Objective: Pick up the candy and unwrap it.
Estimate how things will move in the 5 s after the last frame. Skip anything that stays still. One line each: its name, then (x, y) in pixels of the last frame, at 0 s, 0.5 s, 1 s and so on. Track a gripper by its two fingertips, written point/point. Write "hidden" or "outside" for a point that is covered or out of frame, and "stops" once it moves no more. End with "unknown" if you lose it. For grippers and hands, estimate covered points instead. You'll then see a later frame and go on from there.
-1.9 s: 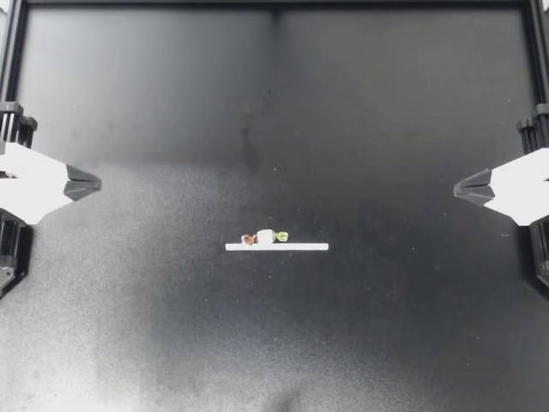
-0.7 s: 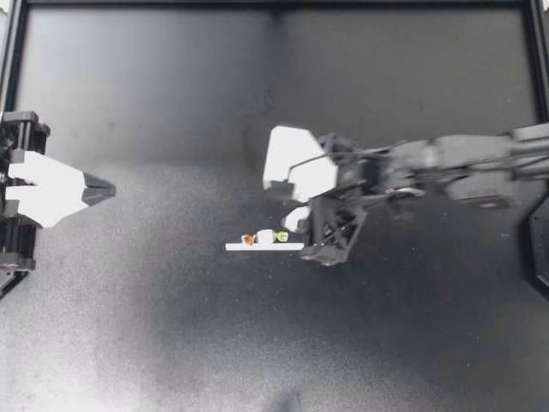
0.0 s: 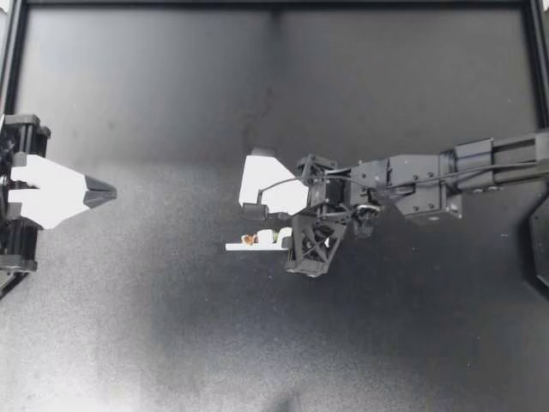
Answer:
wrapped candy: (265, 237) (266, 236) (266, 237) (264, 242) (262, 216) (253, 162) (250, 164) (248, 167) (249, 169) (245, 179) (252, 187)
robot's left gripper: (99, 188)/(98, 195) (98, 188)/(98, 195) (99, 188)/(98, 194) (116, 195)/(116, 201) (159, 173)/(158, 225) (195, 160)/(200, 207) (202, 149)/(210, 193) (212, 160)/(217, 188) (218, 175)/(218, 177) (203, 176)/(204, 178) (193, 173)/(194, 175)
robot's right gripper: (280, 246)/(285, 206) (282, 249)/(287, 211) (288, 236)/(289, 230) (283, 236)/(283, 234) (284, 208)/(284, 205) (277, 155)/(277, 152) (272, 162)/(272, 159) (272, 161)/(273, 159) (272, 167)/(273, 165) (282, 184)/(283, 182) (285, 188)/(286, 185)

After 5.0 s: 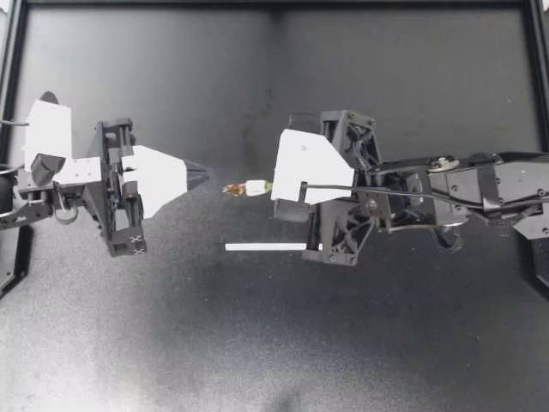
wrapped candy: (252, 187) (244, 187) (242, 188) (239, 189) (236, 190) (236, 187) (236, 185) (236, 183) (240, 183) (239, 170) (249, 160)
robot's left gripper: (193, 173)/(194, 175) (192, 180)/(193, 188) (197, 166)/(202, 209) (204, 185)/(204, 192) (196, 188)/(196, 188) (206, 189)/(206, 189) (196, 188)/(196, 188) (203, 187)/(203, 187) (203, 186)/(203, 186) (200, 173)/(200, 173) (213, 163)/(213, 163)
robot's right gripper: (285, 187)/(285, 185) (278, 187)/(278, 185) (270, 188)/(270, 186) (269, 189)/(270, 186) (278, 193)/(279, 191) (257, 193)/(257, 191) (270, 191)/(270, 188) (267, 191)/(267, 188) (269, 203)/(271, 179) (272, 212)/(275, 164) (262, 198)/(266, 156)

